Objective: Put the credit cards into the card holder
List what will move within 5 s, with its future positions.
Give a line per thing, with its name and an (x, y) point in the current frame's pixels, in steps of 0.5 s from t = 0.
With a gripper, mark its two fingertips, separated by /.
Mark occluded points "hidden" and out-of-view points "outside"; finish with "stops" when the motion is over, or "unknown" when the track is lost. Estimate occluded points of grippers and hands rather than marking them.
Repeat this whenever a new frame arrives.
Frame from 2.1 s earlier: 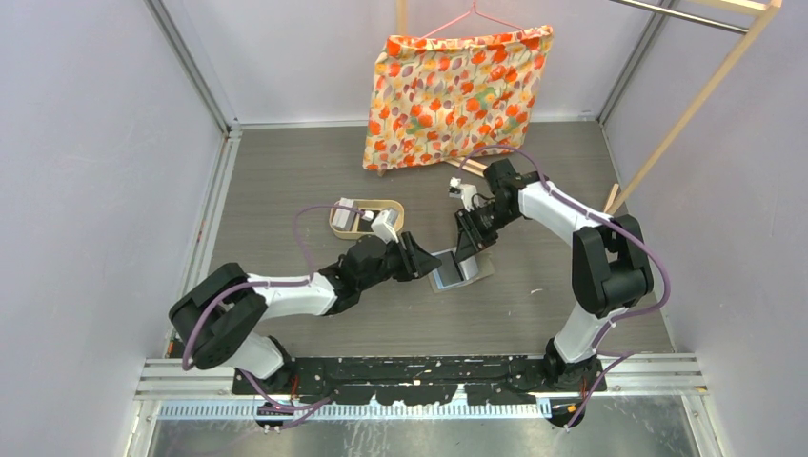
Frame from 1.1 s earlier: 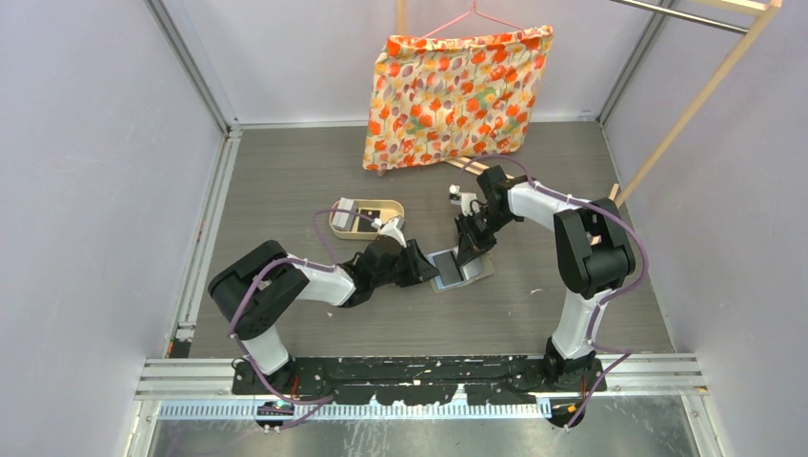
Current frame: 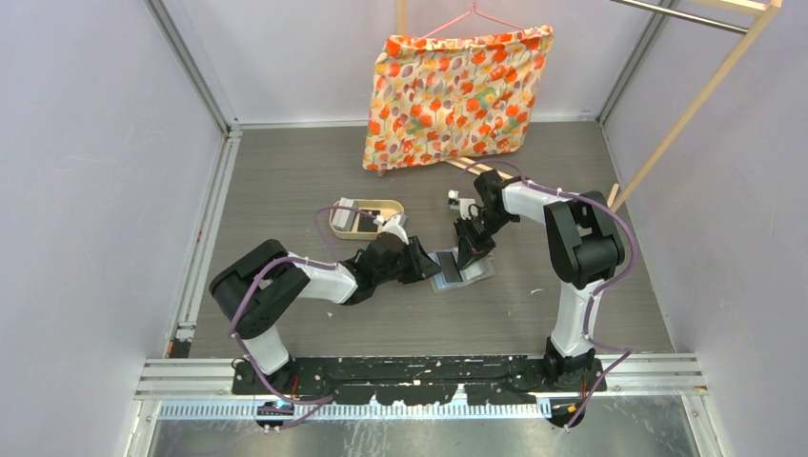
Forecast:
card holder with clear sleeves: (462, 269) (462, 269) (448, 265) stops
robot's left gripper: (432, 269)/(440, 267) (444, 265)/(449, 264) (443, 259)/(444, 259) (449, 259)/(450, 259) (452, 266)/(464, 269) (459, 276)/(471, 277) (457, 263)/(468, 262) (425, 234)/(443, 240) (336, 186)/(373, 199) (332, 189)/(363, 206) (333, 196)/(357, 209)
robot's right gripper: (459, 268)/(460, 268) (459, 268)/(460, 268) (465, 244)/(470, 240) (476, 235)/(481, 233) (479, 235)/(484, 233) (481, 232)/(486, 232) (474, 239)/(477, 239) (476, 238)/(479, 238) (476, 209)/(482, 204) (474, 226)/(480, 222) (473, 229)/(479, 225)

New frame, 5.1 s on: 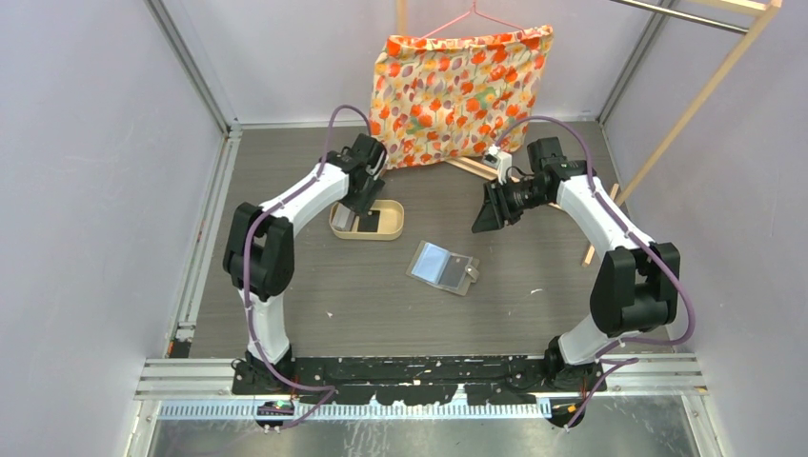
silver card with black stripe: (345, 215) (345, 215) (344, 215) (342, 215) (341, 215) (339, 214) (337, 213) (338, 213) (343, 215) (379, 236) (414, 254)
robot's left gripper: (334, 199)/(356, 212) (334, 203)/(354, 215) (334, 205)/(351, 215) (336, 206)/(349, 214) (337, 207)/(346, 212) (339, 207)/(345, 210) (344, 209)/(345, 210) (348, 211)/(349, 211) (365, 205)/(366, 205) (398, 237)/(398, 237) (408, 250)/(409, 250)
robot's right gripper: (473, 230)/(479, 226) (473, 231)/(478, 228) (473, 231)/(479, 228) (473, 232)/(479, 228) (473, 232)/(479, 228) (474, 231)/(479, 228) (474, 231)/(479, 228) (474, 232)/(479, 228) (474, 235)/(479, 231) (465, 242)/(464, 236) (459, 234)/(468, 232)

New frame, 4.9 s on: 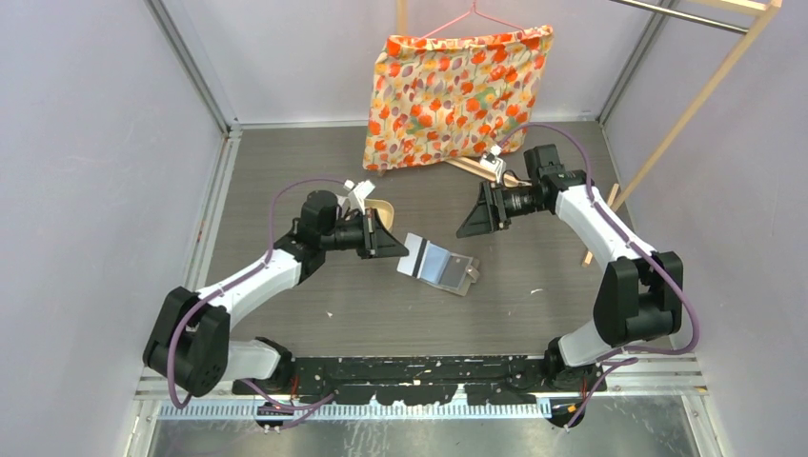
silver card with black stripe: (412, 255) (420, 252) (421, 253) (423, 254) (429, 259) (434, 263) stops
robot's left gripper: (407, 251)/(408, 251) (413, 244)/(414, 243) (413, 242)/(413, 242) (418, 250)/(419, 250) (424, 254)/(424, 254) (430, 261)/(431, 261) (434, 256)/(435, 256) stops
robot's right gripper: (458, 234)/(465, 232) (461, 232)/(471, 230) (457, 263)/(457, 263) (461, 275)/(461, 275) (471, 277)/(471, 277) stops

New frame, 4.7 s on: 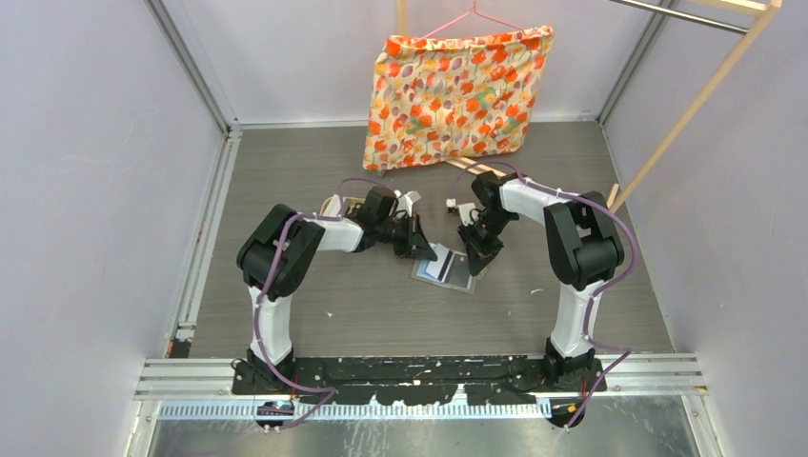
silver card with black stripe: (441, 263) (441, 263) (444, 263) (445, 264) (447, 266) stops
robot's left gripper: (436, 258)/(437, 258) (436, 259)/(437, 259) (441, 259)/(441, 259) (440, 261)/(441, 261) (442, 261)/(443, 261) (442, 262)/(443, 262) (446, 265)/(447, 264) (451, 268)/(451, 268) (451, 268)/(454, 267) (445, 265)/(452, 264) (440, 265)/(448, 264)
robot's right gripper: (473, 273)/(474, 273) (473, 273)/(474, 273) (473, 273)/(474, 273) (473, 273)/(474, 273) (473, 273)/(474, 273) (473, 273)/(474, 273) (472, 273)/(474, 273) (468, 271)/(471, 269) (457, 267)/(458, 267) (461, 271)/(462, 271) (462, 272)/(463, 271)

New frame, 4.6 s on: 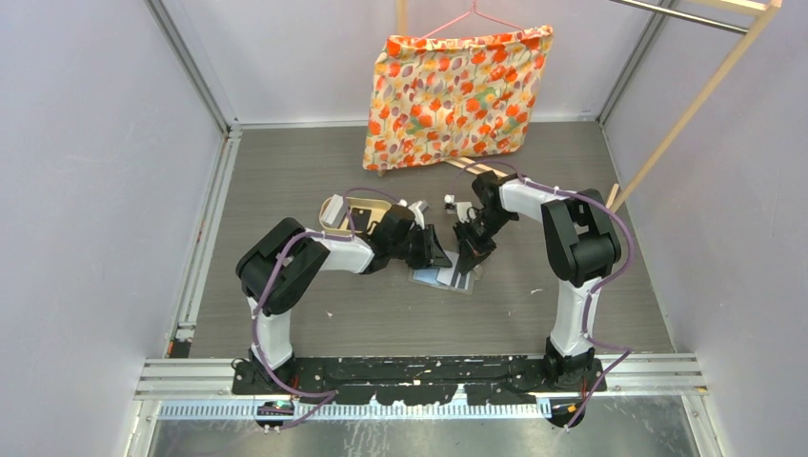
card holder with clear sleeves: (444, 271) (444, 271) (444, 271) (444, 270) (448, 270) (459, 269) stops
silver card with black stripe: (451, 270) (451, 270) (451, 270) (452, 270) (456, 270) (467, 268) (468, 268) (471, 268) stops
robot's left gripper: (444, 265)/(451, 264) (439, 265)/(446, 264) (441, 269)/(447, 268) (439, 269)/(446, 269) (443, 272)/(449, 272) (456, 273)/(462, 272) (458, 269)/(464, 268) (461, 268)/(467, 267) (467, 268)/(472, 267) (464, 268)/(471, 267) (430, 233)/(449, 242)
robot's right gripper: (462, 272)/(463, 272) (462, 272)/(463, 271) (463, 266)/(464, 265) (474, 265)/(474, 265) (475, 268)/(475, 268) (473, 270)/(474, 270) (491, 262)/(491, 261) (490, 268)/(491, 267) (490, 270)/(491, 269) (489, 262)/(493, 260) (491, 243)/(497, 238)

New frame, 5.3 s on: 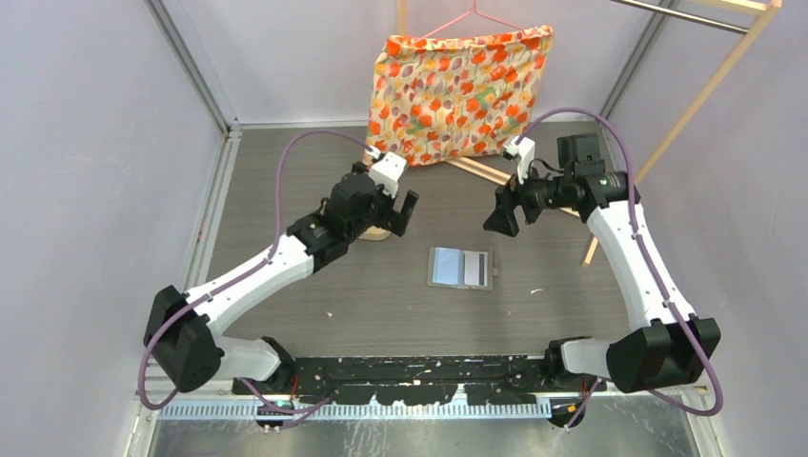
robot's left gripper: (377, 191)/(412, 211) (328, 185)/(361, 202) (324, 198)/(356, 215) (322, 204)/(346, 216) (321, 206)/(341, 215) (323, 207)/(340, 214) (322, 203)/(339, 210) (330, 205)/(336, 208) (335, 207)/(336, 208) (340, 208)/(341, 208) (353, 197)/(354, 198)
robot's right gripper: (485, 225)/(501, 203) (485, 243)/(498, 225) (484, 246)/(497, 229) stops

